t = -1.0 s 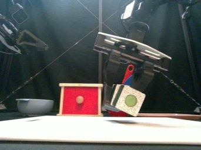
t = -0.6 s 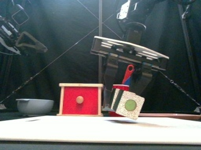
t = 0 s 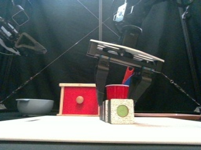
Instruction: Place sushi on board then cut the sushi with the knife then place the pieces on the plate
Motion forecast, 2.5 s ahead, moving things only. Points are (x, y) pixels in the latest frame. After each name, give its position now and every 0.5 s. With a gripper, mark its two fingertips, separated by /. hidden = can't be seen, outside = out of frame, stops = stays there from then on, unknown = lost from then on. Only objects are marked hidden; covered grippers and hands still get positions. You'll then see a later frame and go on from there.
left gripper: (46, 51)/(43, 52) (46, 51)/(43, 52) (46, 51)/(43, 52) (47, 52)/(44, 53) (48, 54)/(45, 55) (48, 55)/(46, 56)
right gripper: (100, 106)/(130, 109) (98, 61)/(117, 70) (104, 38)/(113, 46) (117, 57)/(121, 59) (123, 68)/(125, 68) (123, 73)/(126, 73)

